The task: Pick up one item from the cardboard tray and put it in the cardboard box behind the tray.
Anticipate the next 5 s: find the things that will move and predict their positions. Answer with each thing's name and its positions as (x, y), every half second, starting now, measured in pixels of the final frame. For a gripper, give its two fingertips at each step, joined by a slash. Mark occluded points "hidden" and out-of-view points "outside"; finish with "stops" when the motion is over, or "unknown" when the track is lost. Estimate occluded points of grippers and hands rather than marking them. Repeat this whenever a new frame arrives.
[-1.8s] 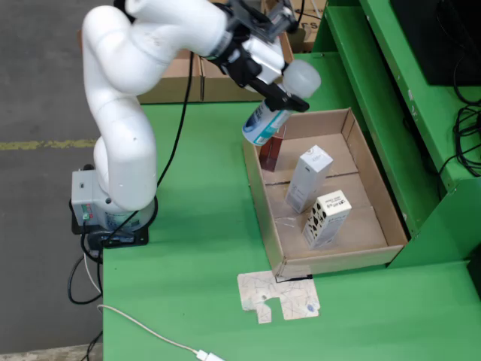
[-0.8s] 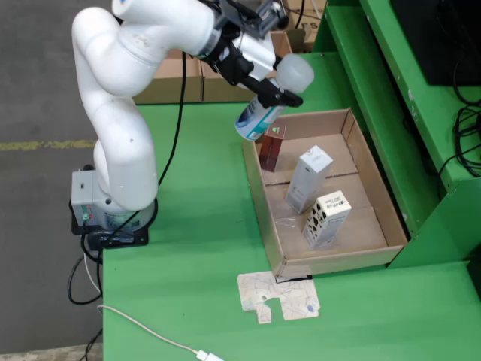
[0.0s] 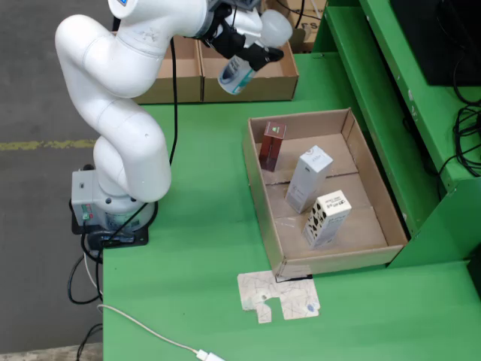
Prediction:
white and teal spray can with translucent cap: (253, 53) (243, 43) (232, 39) (221, 35) (203, 26) (190, 25) (177, 24) (173, 26) (174, 26) (197, 26) (239, 27)
black two-finger gripper: (283, 55)/(272, 26) (271, 45)/(261, 17) (261, 41)/(249, 14) (250, 38)/(237, 11) (230, 33)/(216, 8) (218, 34)/(203, 9) (205, 36)/(190, 11) (201, 40)/(186, 15) (202, 41)/(187, 15) (219, 41)/(207, 15) (268, 32)/(255, 8)

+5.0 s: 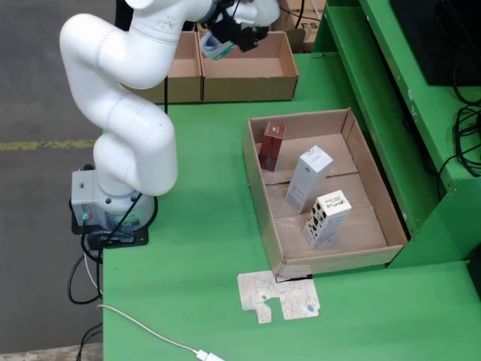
white and teal spray can with translucent cap: (239, 27) (272, 36) (285, 51) (287, 36) (285, 19) (266, 3) (252, 1) (246, 0) (250, 0) hidden hidden
black two-finger gripper: (268, 32)/(255, 8) (301, 40)/(289, 13) (311, 57)/(301, 27) (314, 40)/(303, 12) (312, 22)/(301, 0) (298, 3)/(286, 0) outside outside outside outside outside

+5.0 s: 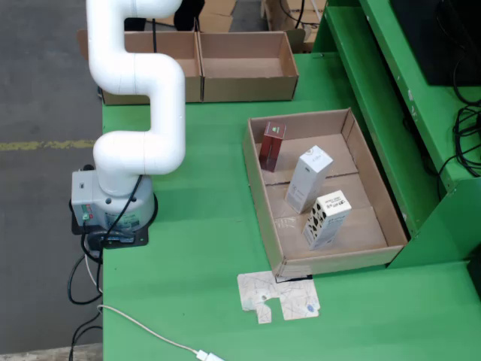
white and teal spray can with translucent cap: hidden hidden hidden hidden hidden hidden (140, 7) (150, 24) (155, 31) stops
black two-finger gripper: outside outside outside outside outside outside (168, 11)/(153, 0) (176, 30)/(163, 9) (180, 39)/(167, 13) stops

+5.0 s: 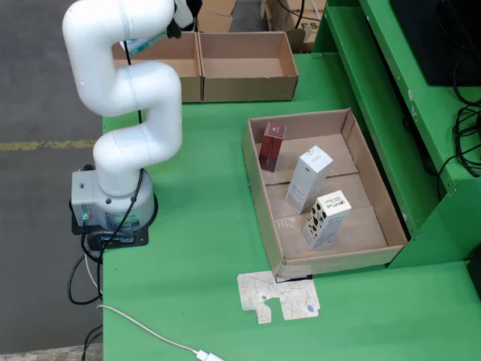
white and teal spray can with translucent cap: (153, 29) (137, 23) (126, 16) (115, 10) (104, 3) (89, 9) (93, 10) stops
black two-finger gripper: (179, 36)/(166, 11) (165, 30)/(152, 6) (151, 27)/(141, 4) (137, 24)/(131, 2) (123, 21)/(120, 0) (109, 24)/(107, 0) stops

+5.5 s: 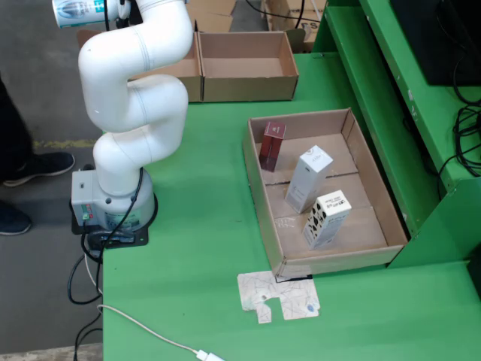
white and teal spray can with translucent cap: (94, 10) (96, 8) (98, 7) (101, 4) (106, 2) (108, 0) (117, 0) (163, 0) (205, 1) (234, 6) (245, 8)
black two-finger gripper: (109, 23)/(107, 0) (111, 22)/(109, 0) (113, 21)/(111, 0) outside outside outside outside outside (233, 9)/(218, 0) (264, 7)/(250, 0) (276, 7)/(262, 0)

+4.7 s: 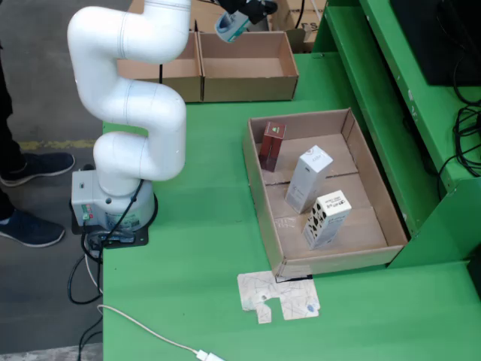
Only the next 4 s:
white and teal spray can with translucent cap: (245, 10) (244, 8) (232, 4) (222, 3) (204, 3) (200, 15) (196, 23) (192, 27) (188, 29)
black two-finger gripper: (277, 8)/(262, 0) (276, 6)/(262, 0) (264, 3)/(250, 0) (253, 2)/(238, 0) (232, 5)/(219, 0) (225, 18)/(213, 0) (221, 26)/(209, 2) (216, 30)/(204, 3) (213, 32)/(201, 5)

